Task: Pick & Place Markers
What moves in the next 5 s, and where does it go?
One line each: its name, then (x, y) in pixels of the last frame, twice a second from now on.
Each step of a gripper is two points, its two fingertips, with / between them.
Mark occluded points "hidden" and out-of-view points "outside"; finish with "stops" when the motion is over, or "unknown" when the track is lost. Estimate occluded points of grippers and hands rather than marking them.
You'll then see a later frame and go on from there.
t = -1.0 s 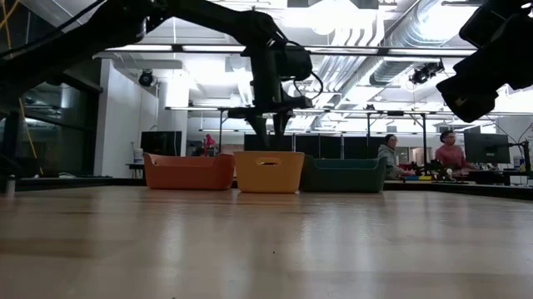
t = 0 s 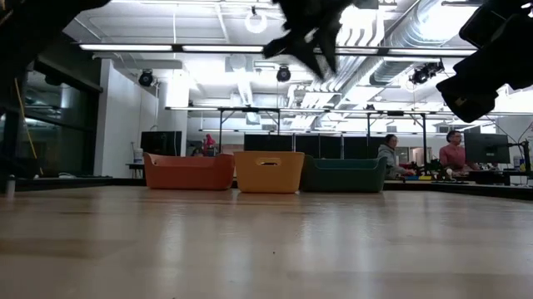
robot's left gripper: (319, 82)/(329, 78) (369, 51)/(380, 42) (394, 15)/(404, 1) (235, 87)/(237, 76) (167, 94)/(165, 85) (155, 96)/(153, 91) (138, 79)/(134, 74) (138, 91)/(133, 90) stops
robot's right gripper: (454, 70)/(439, 86) (453, 70)/(439, 86) (454, 70)/(439, 86) (454, 70)/(439, 86) (453, 70)/(439, 86) (454, 70)/(439, 86) (453, 70)/(439, 86) (453, 70)/(439, 86) (453, 70)/(439, 86) (458, 31)/(443, 50) (427, 36)/(420, 51)

